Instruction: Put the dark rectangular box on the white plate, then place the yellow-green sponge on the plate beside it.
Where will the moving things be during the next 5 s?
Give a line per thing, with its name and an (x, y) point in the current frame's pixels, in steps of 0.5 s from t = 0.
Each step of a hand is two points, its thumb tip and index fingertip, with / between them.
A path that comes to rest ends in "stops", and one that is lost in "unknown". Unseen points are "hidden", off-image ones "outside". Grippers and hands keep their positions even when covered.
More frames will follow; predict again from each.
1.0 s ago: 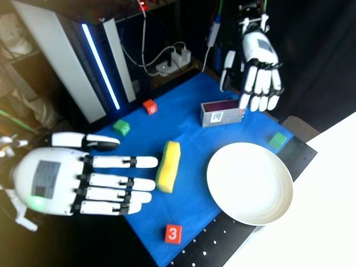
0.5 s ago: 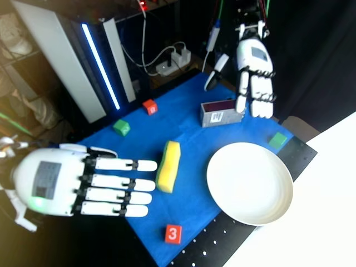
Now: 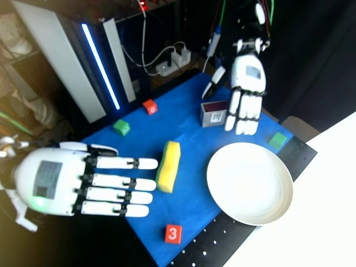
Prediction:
dark rectangular box: (223, 113) (224, 111) (241, 123) (263, 159) (262, 177) (251, 184) stops
yellow-green sponge: (169, 167) (169, 167) (169, 167) (169, 167) (169, 167) (169, 167) (169, 167) (169, 167) (169, 166) (174, 158) (200, 136)
left robot hand: (117, 153)/(156, 164) (118, 153)/(157, 165) (123, 152)/(162, 163) (136, 149)/(176, 155) (147, 140)/(189, 145) (146, 141)/(188, 146) (144, 150)/(187, 156) (148, 167)/(189, 178) (157, 170)/(191, 174) (164, 162)/(188, 163) (189, 140)/(216, 142)
right robot hand: (204, 98)/(228, 130) (216, 101)/(224, 119) (234, 112)/(251, 134) (250, 154)/(284, 170) (252, 159)/(287, 194) (239, 142)/(280, 176) (223, 107)/(269, 124) (214, 83)/(260, 87) (209, 75)/(261, 72) (210, 76)/(261, 74) (210, 77)/(262, 75)

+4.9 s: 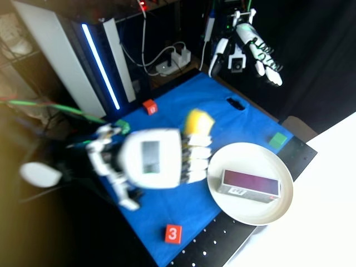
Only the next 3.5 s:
dark rectangular box: (249, 186) (249, 186) (252, 185) (259, 184) (266, 183) (269, 183) stops
yellow-green sponge: (195, 136) (220, 135) (237, 136) (243, 143) (248, 150) (251, 152) stops
white plate: (250, 184) (250, 184) (252, 183) (256, 182) (261, 181) stops
left robot hand: (184, 141)/(210, 141) (210, 137)/(237, 144) (227, 135)/(257, 147) (231, 135)/(268, 148) (235, 135)/(279, 150) (234, 133)/(282, 149) (225, 125)/(280, 138) (186, 106)/(243, 111)
right robot hand: (210, 77)/(261, 75) (211, 77)/(262, 76) (211, 78)/(262, 78) (209, 79)/(260, 81) (208, 80)/(257, 84) (208, 81)/(256, 85) (208, 81)/(256, 84) (207, 73)/(257, 70)

